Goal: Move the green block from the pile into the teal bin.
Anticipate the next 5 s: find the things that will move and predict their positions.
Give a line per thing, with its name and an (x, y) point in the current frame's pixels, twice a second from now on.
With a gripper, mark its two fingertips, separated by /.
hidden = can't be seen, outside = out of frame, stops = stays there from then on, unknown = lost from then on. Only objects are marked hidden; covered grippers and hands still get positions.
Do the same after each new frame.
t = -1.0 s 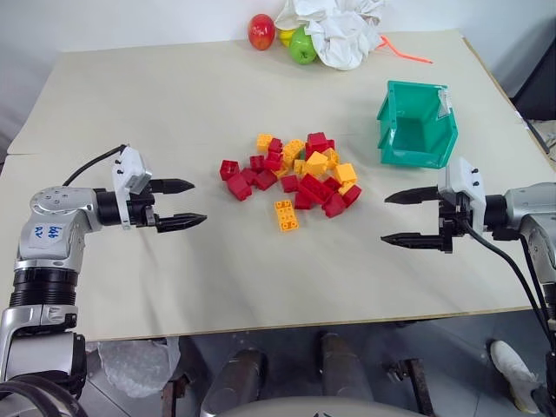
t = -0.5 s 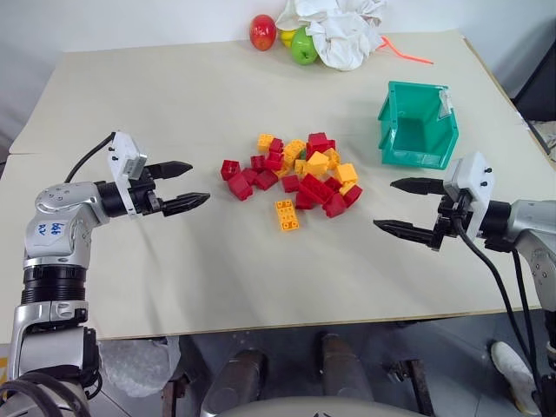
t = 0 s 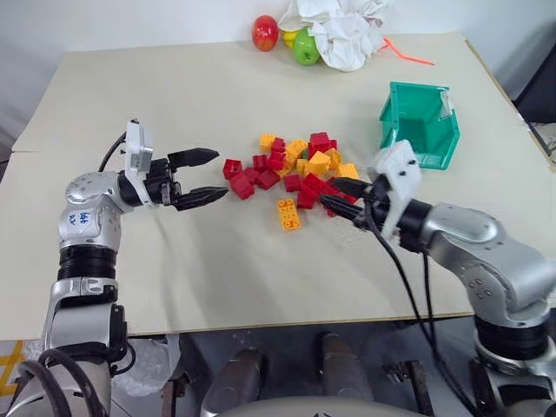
green block: (305, 155) hidden (280, 158) (280, 157) (283, 161) (290, 162) (298, 162) (298, 162) (291, 162) (282, 162) (283, 140)
long yellow brick: (288, 215) (276, 215) (268, 216) (266, 216) (257, 222) (259, 224) (266, 223) (266, 222) (261, 223) (253, 224) (253, 224)
small yellow block: (347, 174) hidden hidden (318, 199) (326, 225) (333, 233) (339, 234) (340, 233) (335, 232) (327, 231) (327, 230)
long red block: (316, 189) (302, 189) (294, 189) (291, 190) (297, 212) (304, 216) (310, 216) (310, 216) (305, 216) (298, 216) (298, 215)
small red block: (329, 146) hidden hidden (334, 132) (336, 132) (343, 133) (351, 134) (353, 135) hidden (331, 131) hidden
small red block: (319, 142) (312, 144) hidden hidden (336, 153) hidden (350, 155) (352, 155) hidden (331, 151) hidden
yellow sloped block: (304, 167) hidden (280, 168) (278, 169) (259, 190) (259, 194) (266, 193) (266, 192) (261, 193) (252, 194) (252, 194)
small red block: (306, 200) (294, 200) (283, 200) (282, 202) (283, 216) (288, 220) (294, 219) (295, 219) (290, 219) (282, 219) (282, 219)
left gripper: (219, 154)/(228, 189) (223, 153)/(233, 192) (223, 154)/(234, 193) (222, 150)/(232, 189) (220, 149)/(231, 186) (221, 152)/(231, 190) (223, 157)/(230, 196) (223, 156)/(230, 195) (224, 152)/(233, 192) (223, 149)/(234, 188) (221, 138)/(236, 177)
right gripper: (331, 182)/(319, 198) (263, 149)/(259, 156) (281, 147)/(278, 153) (297, 163)/(294, 169) (271, 186)/(269, 190) (330, 169)/(321, 186) (414, 161)/(392, 201) (389, 156)/(363, 190) (313, 137)/(288, 161) (289, 147)/(272, 167) (288, 130)/(273, 148)

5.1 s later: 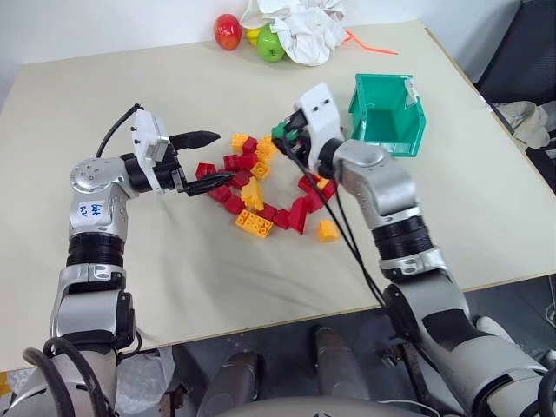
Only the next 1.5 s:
green block: (283, 135) (406, 103) hidden (390, 106)
left gripper: (221, 136)/(236, 174) (269, 142)/(290, 175) (278, 136)/(301, 166) (233, 139)/(256, 171)
right gripper: (288, 125)/(274, 142) (414, 93)/(394, 112) (412, 81)/(374, 109) (415, 133)/(389, 167)

